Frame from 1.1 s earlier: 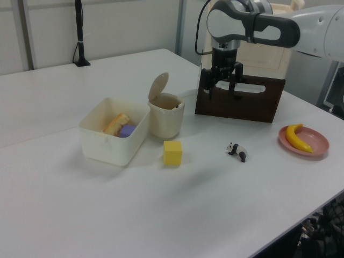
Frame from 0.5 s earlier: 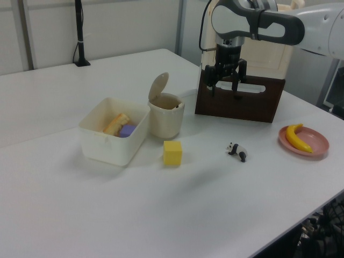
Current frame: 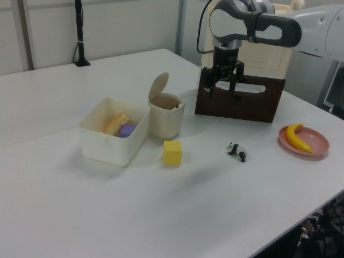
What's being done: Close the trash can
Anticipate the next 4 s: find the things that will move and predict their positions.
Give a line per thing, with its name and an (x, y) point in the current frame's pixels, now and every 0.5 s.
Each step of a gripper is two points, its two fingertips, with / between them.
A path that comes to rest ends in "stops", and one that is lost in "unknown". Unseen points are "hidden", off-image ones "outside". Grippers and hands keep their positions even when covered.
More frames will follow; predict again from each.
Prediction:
cream trash can lid: (159, 87) (159, 87) (159, 87) (159, 87) (159, 87) (160, 89) (166, 98) (167, 102) (167, 102)
gripper: (231, 92)/(210, 97) (216, 96)/(197, 99) (193, 85)/(192, 86) (179, 56)/(178, 56) (161, 68)/(161, 68) (158, 79)/(158, 79) (167, 96)/(166, 96) (169, 103)/(169, 103) (180, 101)/(175, 102)

